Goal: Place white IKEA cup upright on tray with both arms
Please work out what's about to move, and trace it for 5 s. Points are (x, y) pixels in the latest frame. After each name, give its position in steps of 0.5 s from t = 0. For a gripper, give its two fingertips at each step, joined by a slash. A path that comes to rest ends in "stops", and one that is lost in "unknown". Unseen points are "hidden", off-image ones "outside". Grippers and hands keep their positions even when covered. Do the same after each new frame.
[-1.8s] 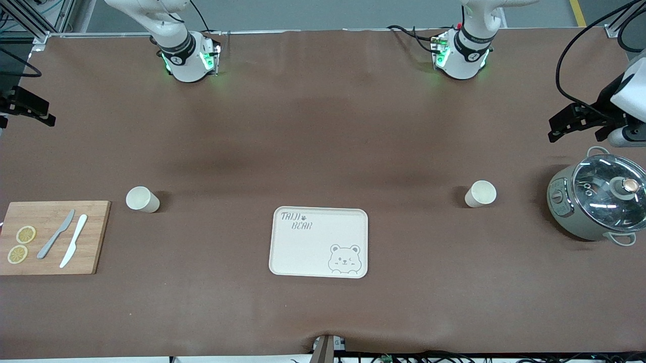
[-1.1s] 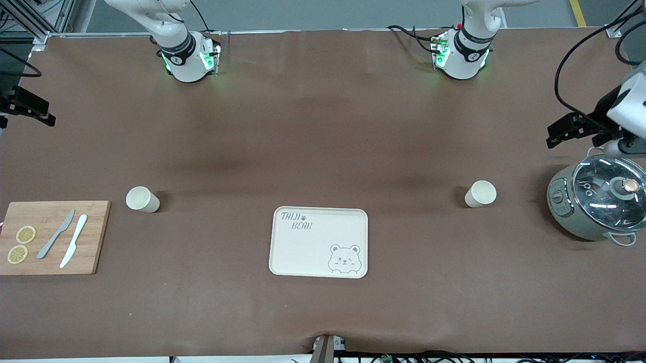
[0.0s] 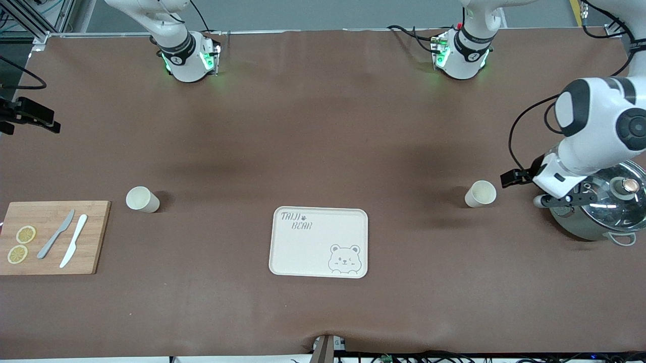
white cup: (480, 194) (480, 194) (480, 194) (479, 196) (473, 200) (451, 210) (409, 223) (385, 229) (371, 233) (357, 237) (353, 238)
white cup: (142, 200) (142, 200) (142, 200) (142, 200) (142, 200) (142, 200) (142, 200) (143, 200) (145, 200) (147, 201) (171, 208)
robot's left gripper: (505, 185)/(536, 183) (489, 187)/(513, 186) (484, 191)/(501, 190) (484, 195)/(487, 195) (483, 202)/(484, 202) (462, 212)/(463, 212) (423, 225)/(424, 225) (378, 229)/(379, 228) (366, 234)/(367, 233) (358, 238)/(366, 237) (373, 256)/(400, 248)
robot's right gripper: (15, 130)/(58, 129) (28, 152)/(67, 151) (39, 174)/(75, 174) (28, 185)/(66, 185) (58, 192)/(92, 192) (70, 199)/(100, 201) (96, 190)/(120, 194) (107, 189)/(129, 193) (128, 191)/(136, 193) (136, 194)/(136, 194) (153, 202)/(154, 202)

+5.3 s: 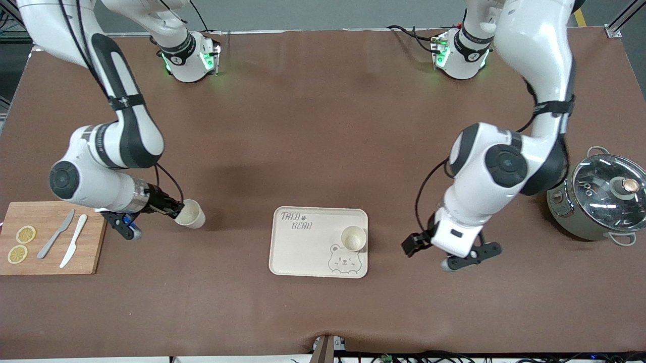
white cup: (189, 214) (226, 216) (253, 221) (279, 226) (286, 225) stops
robot's left gripper: (410, 253)/(441, 243) (469, 238)/(503, 231) (524, 221)/(561, 214) (549, 210)/(589, 203) (575, 187)/(619, 181) (602, 154)/outside (583, 142)/(628, 139) (563, 127)/(607, 125) (562, 123)/(605, 121) (562, 123)/(605, 121) (562, 131)/(605, 129)
robot's right gripper: (182, 206)/(182, 207) (223, 207)/(223, 208) (258, 216)/(258, 216) (277, 219)/(277, 219) (281, 214)/(284, 219) (268, 214)/(279, 237) (220, 203)/(234, 230) (149, 175)/(170, 198) (67, 156)/(100, 162) (52, 123)/(90, 124) (35, 126)/(75, 128)

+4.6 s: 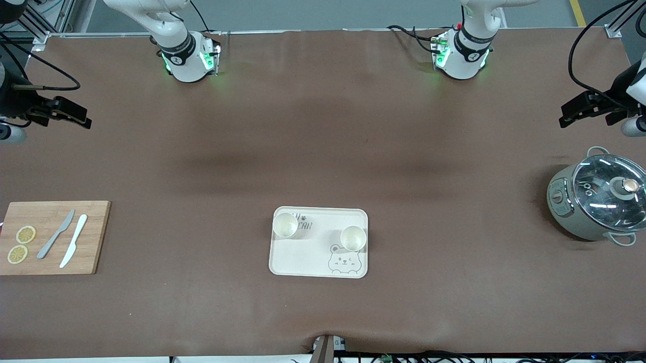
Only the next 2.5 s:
robot's left gripper: (562, 124)/(605, 122) (562, 133)/(605, 130) (563, 139)/(606, 137) (567, 144)/(611, 142) (559, 140)/(603, 139) (556, 137)/(599, 136)
robot's right gripper: (50, 123)/(89, 125) (35, 126)/(74, 129) (31, 127)/(71, 129) (28, 128)/(71, 124) (18, 127)/(63, 123) (12, 126)/(58, 123)

